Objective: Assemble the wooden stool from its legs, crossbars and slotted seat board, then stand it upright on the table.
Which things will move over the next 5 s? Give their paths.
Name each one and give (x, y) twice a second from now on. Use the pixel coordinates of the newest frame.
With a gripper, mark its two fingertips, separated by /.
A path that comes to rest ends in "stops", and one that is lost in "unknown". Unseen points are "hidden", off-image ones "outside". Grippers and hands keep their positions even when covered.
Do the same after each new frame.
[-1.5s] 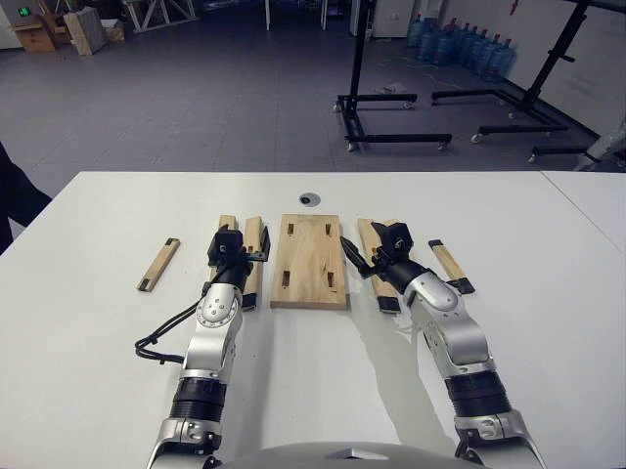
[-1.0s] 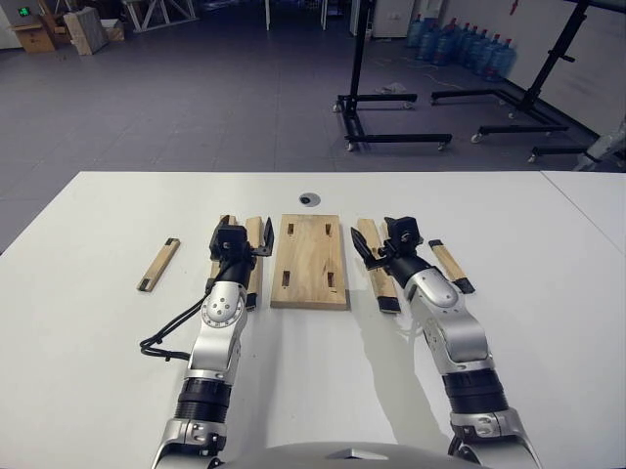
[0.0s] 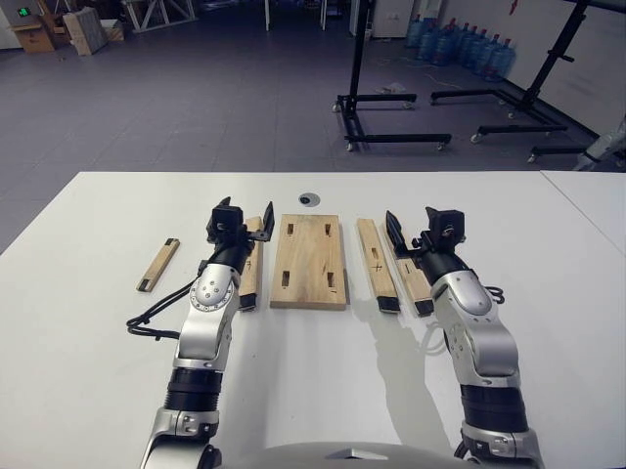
short wooden crossbar with black ends: hidden hidden (451, 267) (416, 248) (373, 224) (330, 200) (313, 203) (305, 208) (300, 210) (296, 209) (212, 185)
left gripper: (229, 196)/(271, 201) (232, 195)/(274, 201) (235, 193)/(277, 200) (254, 189)/(288, 194) (276, 184)/(300, 186) (299, 179)/(312, 178) (302, 182)/(314, 180) (294, 183)/(308, 180) (281, 181)/(298, 176) (273, 177)/(291, 173) (184, 149)/(201, 147)
right gripper: (387, 210)/(426, 206) (414, 243)/(451, 240) (441, 276)/(475, 274) (417, 266)/(444, 261) (381, 245)/(399, 237) (345, 225)/(354, 213) (330, 227)/(337, 214) (323, 232)/(330, 219) (318, 235)/(325, 222) (313, 234)/(321, 221) (334, 228)/(359, 206)

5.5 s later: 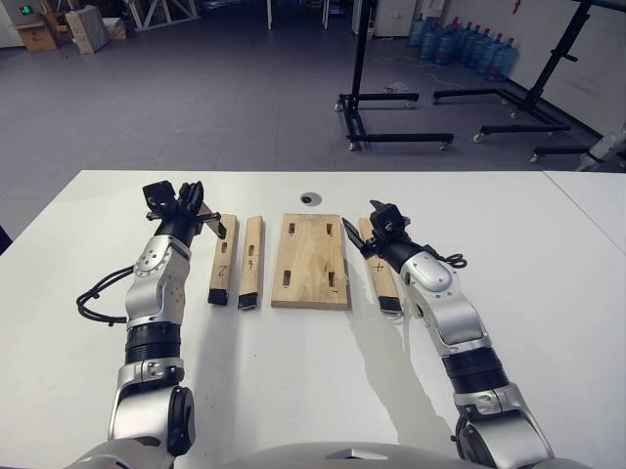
short wooden crossbar with black ends: (207, 215) (208, 220) (209, 224) (210, 229) (212, 228) stops
left gripper: (188, 184)/(200, 182) (192, 190)/(203, 188) (196, 195)/(207, 194) (201, 201)/(211, 200) (200, 205)/(219, 205) (200, 209)/(226, 210) (194, 173)/(223, 174) (186, 127)/(217, 127) (186, 163)/(220, 163) (188, 220)/(224, 219) (189, 276)/(228, 276)
right gripper: (342, 218)/(370, 200) (342, 218)/(370, 200) (342, 217)/(370, 200) (341, 217)/(370, 199) (342, 216)/(370, 199) (342, 216)/(370, 198) (342, 216)/(370, 198) (342, 216)/(370, 198) (344, 223)/(372, 206) (346, 233)/(374, 215) (349, 242)/(376, 224)

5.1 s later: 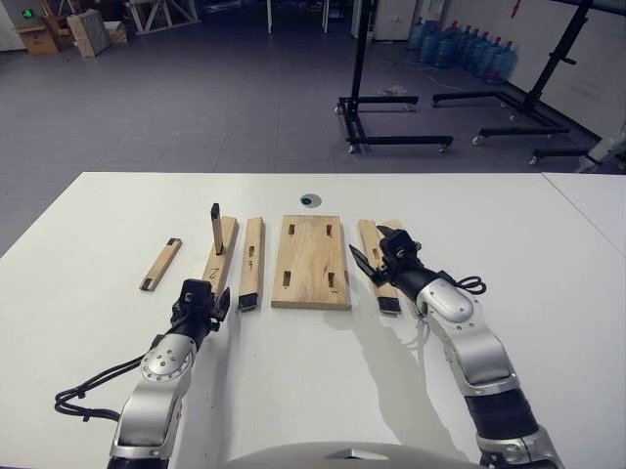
short wooden crossbar with black ends: (216, 229) (216, 229) (219, 228) (203, 207) (223, 181) (273, 167) (279, 183) (291, 175) (326, 129) (336, 117) (335, 126)
wooden leg marked 2: (216, 263) (218, 263) (221, 262) (214, 241) (253, 213) (324, 198) (331, 217) (340, 207) (372, 158) (381, 145) (378, 153)
left gripper: (190, 287)/(229, 287) (191, 283)/(229, 284) (207, 272)/(229, 273) (201, 254)/(223, 254) (230, 238)/(250, 240) (284, 238)/(301, 245) (294, 253)/(309, 265) (293, 254)/(312, 270) (281, 239)/(308, 260) (264, 230)/(289, 259) (269, 242)/(284, 274)
right gripper: (349, 244)/(377, 226) (352, 243)/(379, 225) (345, 254)/(371, 234) (348, 237)/(375, 218) (347, 204)/(366, 195) (343, 173)/(342, 175) (341, 182)/(333, 182) (347, 174)/(345, 172) (372, 134)/(376, 134) (378, 125)/(384, 126) (375, 133)/(381, 134)

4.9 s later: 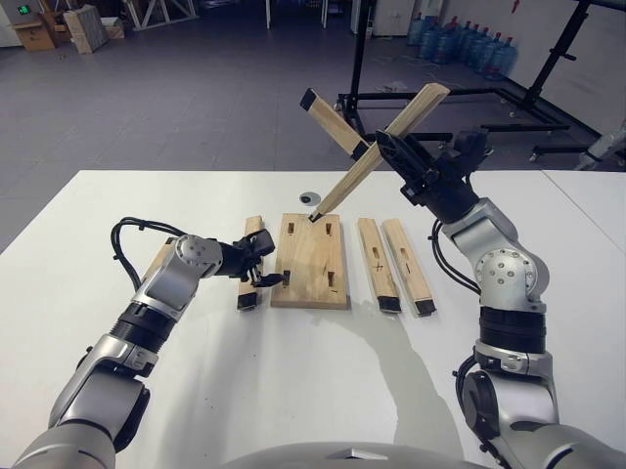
short wooden crossbar with black ends: (335, 125) (332, 129) (331, 131) (331, 132) (322, 151) (302, 199) (297, 228) (312, 228) (314, 221) (307, 227) (307, 227)
wooden leg marked 2: (379, 152) (376, 156) (374, 159) (374, 159) (365, 173) (345, 208) (344, 229) (357, 228) (356, 221) stops
slotted wooden seat board: (309, 261) (309, 261) (309, 261) (306, 279) (308, 296) (312, 297) (311, 301) (310, 304) (311, 305) (315, 312) (315, 312)
left gripper: (269, 245)/(285, 278) (269, 228)/(283, 261) (279, 239)/(288, 276) (292, 263)/(288, 302) (302, 282)/(293, 322) (305, 282)/(300, 323) (299, 282)/(297, 327) (290, 277)/(287, 321) (294, 276)/(287, 319) (296, 293)/(293, 328) (296, 293)/(293, 328)
right gripper: (376, 132)/(381, 133) (372, 136)/(378, 137) (371, 137)/(377, 138) (371, 138)/(377, 139) (359, 158)/(366, 153) (331, 210)/(341, 190) (332, 239)/(335, 213) (349, 233)/(349, 211) (348, 221)/(348, 202) (343, 223)/(342, 205) (343, 223)/(341, 205)

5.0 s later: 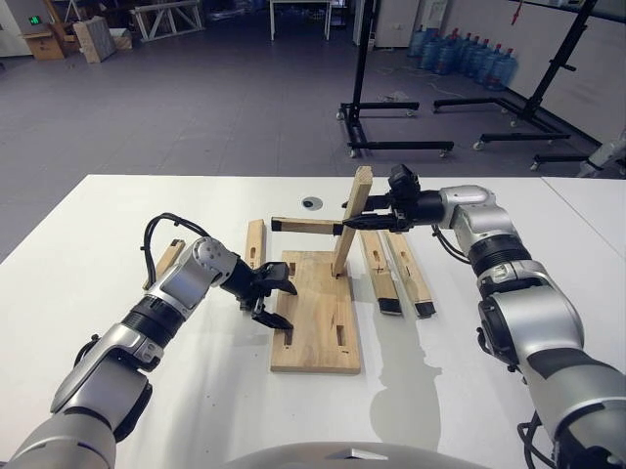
short wooden crossbar with black ends: (307, 227) (318, 228) (317, 229) (316, 228) (320, 222) (325, 216) (327, 212) (320, 215) stops
wooden leg marked 2: (352, 223) (363, 226) (362, 226) (360, 224) (363, 218) (366, 213) (366, 209) (360, 211) stops
slotted wooden seat board: (315, 312) (317, 313) (317, 313) (317, 312) (323, 306) (329, 300) (332, 297) (327, 302) stops
wooden leg marked 1: (409, 267) (409, 267) (409, 267) (409, 267) (409, 267) (409, 267) (408, 267) (406, 267) (392, 263) (360, 253) (328, 242)
left gripper: (296, 293)/(293, 328) (300, 293)/(296, 328) (300, 293)/(295, 328) (300, 292)/(296, 326) (305, 286)/(303, 321) (310, 281)/(310, 316) (312, 278)/(315, 313) (304, 284)/(309, 318) (296, 278)/(304, 308) (290, 252)/(300, 275) (284, 226)/(297, 242)
right gripper: (343, 223)/(341, 205) (341, 248)/(347, 224) (337, 230)/(349, 194) (340, 204)/(357, 159) (370, 186)/(394, 154) (400, 168)/(431, 149) (421, 169)/(457, 160) (406, 244)/(439, 238) (390, 288)/(419, 283) (371, 288)/(394, 279) (353, 288)/(369, 274)

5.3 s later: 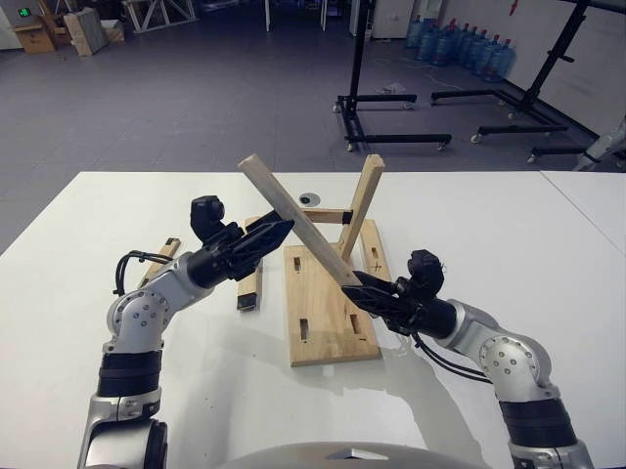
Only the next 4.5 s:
wooden leg marked 1: (309, 235) (309, 238) (308, 242) (292, 229) (278, 218) (268, 217) (268, 215) (275, 217) (281, 215) (284, 213)
left gripper: (281, 210)/(294, 222) (282, 211)/(296, 219) (285, 213)/(298, 217) (284, 200)/(286, 208) (279, 200)/(288, 216) (269, 200)/(277, 215) (270, 199)/(275, 214) (278, 201)/(282, 218) (284, 199)/(288, 216) (287, 197)/(291, 213)
right gripper: (341, 288)/(354, 272) (341, 290)/(353, 273) (341, 293)/(352, 276) (342, 301)/(348, 278) (331, 313)/(342, 285) (337, 325)/(343, 293) (341, 333)/(343, 298) (341, 334)/(343, 298) (340, 338)/(341, 302) (338, 340)/(339, 305)

